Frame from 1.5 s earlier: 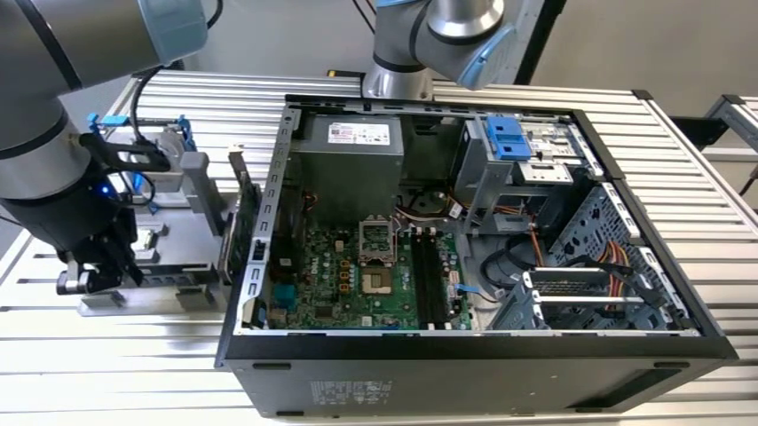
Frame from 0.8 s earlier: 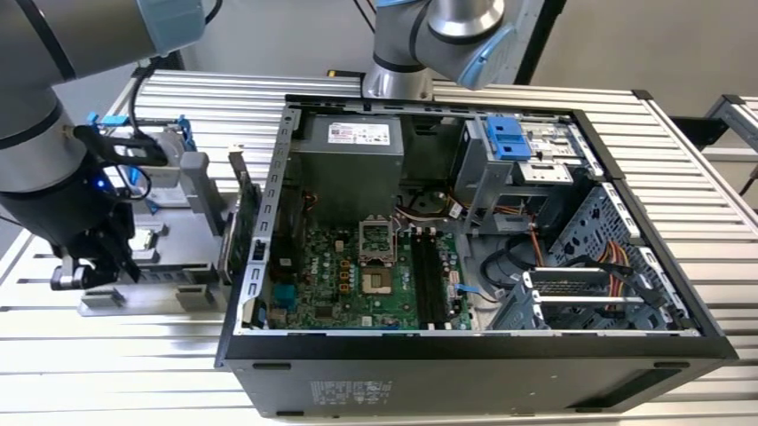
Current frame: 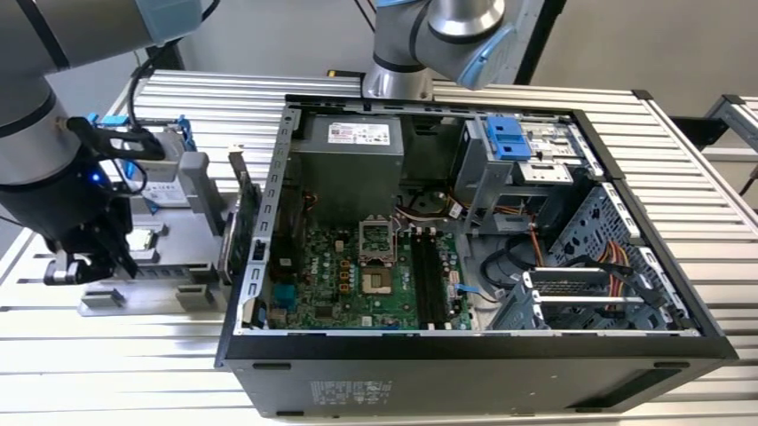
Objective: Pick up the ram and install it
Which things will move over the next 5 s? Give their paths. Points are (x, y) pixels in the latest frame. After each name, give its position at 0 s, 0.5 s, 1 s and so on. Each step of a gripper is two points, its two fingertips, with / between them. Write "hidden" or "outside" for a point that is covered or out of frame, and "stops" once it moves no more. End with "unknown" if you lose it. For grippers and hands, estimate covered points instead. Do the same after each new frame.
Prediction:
RAM stick: (129, 272) (128, 270) (127, 269) (125, 268) (124, 266) (123, 264) (121, 263) (121, 262) (120, 260) stops
gripper: (126, 273)/(126, 273) (125, 271)/(125, 271) (123, 268)/(123, 268) (122, 266)/(122, 266) (120, 264)/(120, 264) (119, 263)/(119, 263) (118, 261)/(118, 261) (117, 260)/(117, 260) (115, 258)/(115, 258) stops

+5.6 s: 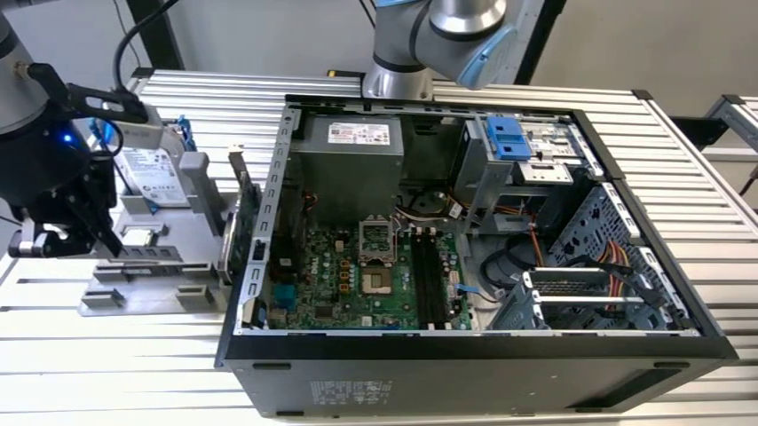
RAM stick: (116, 253) (115, 252) (114, 250) (114, 248) (113, 247) (112, 245) (112, 243) (110, 242) (109, 240) stops
gripper: (110, 251)/(110, 251) (109, 249)/(109, 249) (108, 248)/(108, 248) (107, 246)/(107, 246) (105, 245)/(105, 245) (104, 243)/(104, 243) (103, 241)/(103, 241) (102, 240)/(102, 240) (100, 238)/(100, 238) stops

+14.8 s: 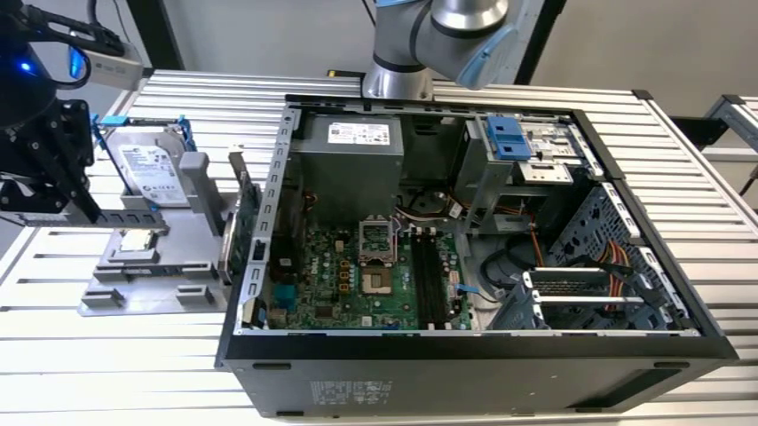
RAM stick: (95, 219) (96, 219) (98, 219) (101, 219) (104, 219) (109, 219) (114, 219) (119, 219) (124, 219) (130, 219) (134, 219)
gripper: (88, 217)/(88, 217) (90, 217)/(90, 217) (92, 217)/(92, 217) (94, 217)/(94, 217) (98, 217)/(98, 217) (103, 217)/(103, 217) (108, 217)/(108, 217) (114, 217)/(114, 217) (119, 217)/(119, 217) (124, 217)/(124, 217) (129, 217)/(129, 217)

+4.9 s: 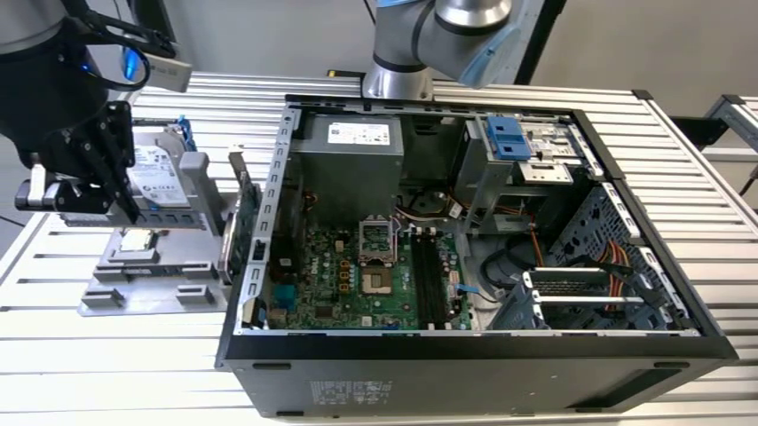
RAM stick: (134, 219) (135, 219) (138, 219) (144, 219) (150, 219) (156, 219) (163, 219) (169, 219) (174, 219) (178, 219) (182, 219)
gripper: (128, 217)/(128, 217) (129, 217)/(129, 217) (131, 217)/(131, 217) (136, 217)/(136, 217) (143, 217)/(143, 217) (153, 217)/(153, 217) (160, 217)/(160, 217) (165, 217)/(165, 217) (170, 217)/(170, 217) (175, 217)/(175, 217) (178, 217)/(178, 217)

